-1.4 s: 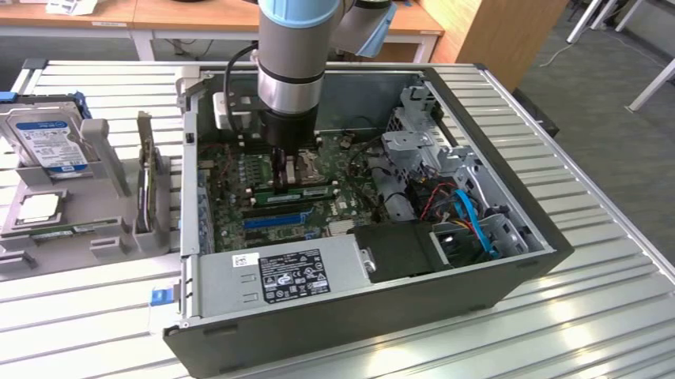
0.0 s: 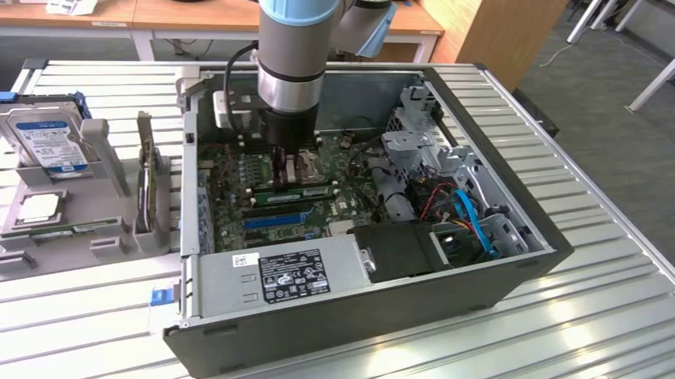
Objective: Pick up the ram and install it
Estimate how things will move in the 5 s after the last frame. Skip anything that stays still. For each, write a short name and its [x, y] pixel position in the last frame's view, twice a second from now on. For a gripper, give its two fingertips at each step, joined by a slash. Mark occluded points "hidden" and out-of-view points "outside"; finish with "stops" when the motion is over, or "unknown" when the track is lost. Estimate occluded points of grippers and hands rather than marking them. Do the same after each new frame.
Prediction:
black robot gripper: [281, 193]/[281, 189] [281, 190]/[281, 187] [281, 187]/[281, 184] [281, 184]/[281, 181] [281, 181]/[281, 178] [281, 179]/[281, 176] [281, 176]/[281, 173] [282, 173]/[282, 170] [282, 170]/[282, 167] [282, 167]/[282, 163] [283, 163]/[283, 160]

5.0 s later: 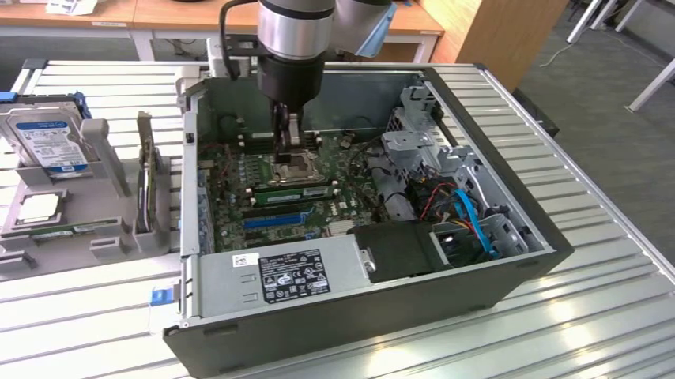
black robot gripper: [283, 163]/[283, 160] [283, 160]/[283, 157] [283, 157]/[283, 153] [283, 153]/[283, 150] [284, 150]/[284, 147] [284, 147]/[284, 144] [284, 145]/[284, 142] [284, 142]/[284, 139] stops

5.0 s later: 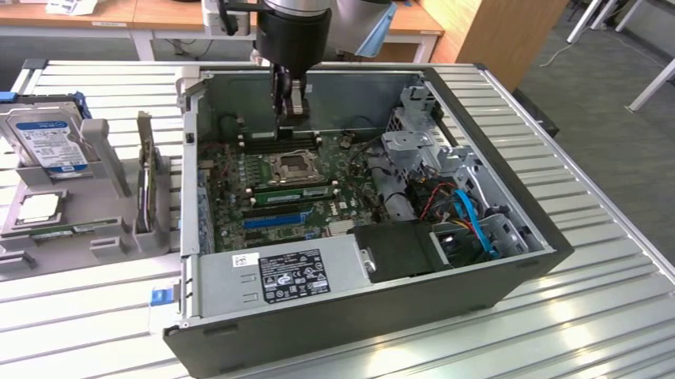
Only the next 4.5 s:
black robot gripper: [285, 138]/[285, 135] [287, 138]/[287, 135] [293, 138]/[293, 135] [305, 138]/[305, 135] [310, 138]/[310, 135] stops

